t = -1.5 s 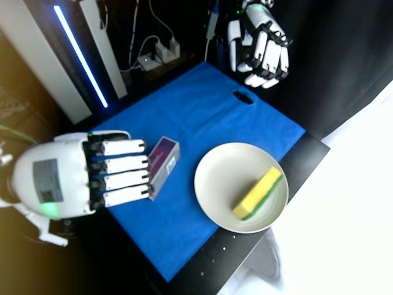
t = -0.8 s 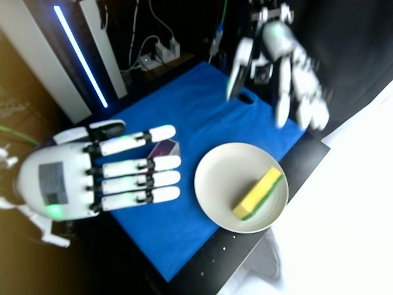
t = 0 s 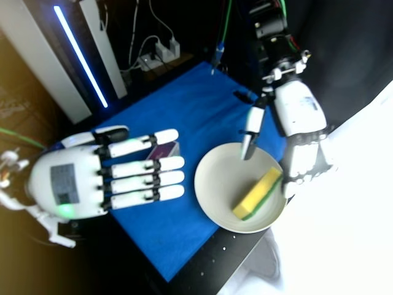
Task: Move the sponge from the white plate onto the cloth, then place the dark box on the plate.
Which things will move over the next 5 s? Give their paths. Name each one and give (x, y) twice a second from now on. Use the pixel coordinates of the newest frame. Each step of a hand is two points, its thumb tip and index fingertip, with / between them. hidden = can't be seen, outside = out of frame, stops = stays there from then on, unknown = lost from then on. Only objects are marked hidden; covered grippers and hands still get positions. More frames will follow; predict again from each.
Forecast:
yellow and green sponge: (258, 194) (253, 190) (249, 186) (244, 181) (241, 175) (241, 175) (241, 177) (240, 179) (240, 180) (242, 181) (240, 168)
left robot hand: (127, 132)/(177, 133) (130, 133)/(179, 132) (132, 135)/(180, 131) (134, 136)/(180, 131) (132, 128)/(182, 133) stops
right robot hand: (245, 158)/(287, 195) (251, 161)/(282, 189) (256, 165)/(276, 182) (259, 166)/(268, 176) (251, 160)/(259, 169) (235, 154)/(281, 197) (233, 155)/(275, 198) (230, 156)/(269, 200) (229, 157)/(265, 202) (232, 161)/(269, 205) (238, 149)/(269, 190)

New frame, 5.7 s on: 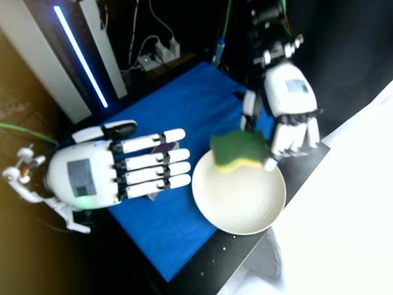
yellow and green sponge: (238, 151) (214, 106) (196, 103) (194, 107) stops
dark purple box: (159, 168) (159, 168) (159, 168) (159, 168) (159, 168) (158, 167) (159, 167) (162, 167) (174, 150) (185, 133) (242, 155)
left robot hand: (135, 127)/(184, 133) (134, 124)/(182, 126) (131, 125)/(180, 127) (130, 125)/(179, 127) (124, 136)/(178, 137) (134, 155)/(175, 158) (144, 163)/(174, 168) (146, 166)/(176, 171) (156, 151)/(190, 157) (167, 136)/(205, 142) (231, 155)/(263, 158)
right robot hand: (247, 133)/(268, 169) (224, 89)/(237, 124) (207, 87)/(215, 119) (198, 79)/(221, 109) (200, 62)/(245, 71) (205, 61)/(263, 58) (205, 59)/(267, 64) (202, 57)/(271, 76) (202, 57)/(269, 78) (203, 58)/(267, 79) (199, 53)/(265, 81)

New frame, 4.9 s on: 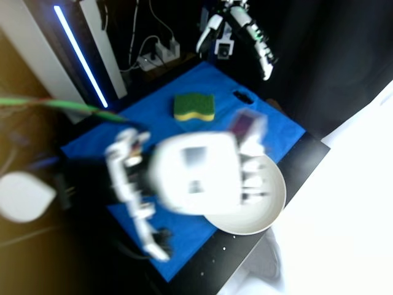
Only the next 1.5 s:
dark purple box: (237, 147) (245, 170) (244, 176) (246, 177)
left robot hand: (225, 149)/(259, 151) (234, 163)/(279, 171) (195, 133)/(238, 152) (132, 79)/(156, 114)
right robot hand: (199, 52)/(265, 79) (198, 55)/(262, 84) (198, 50)/(263, 75) (199, 39)/(269, 55)

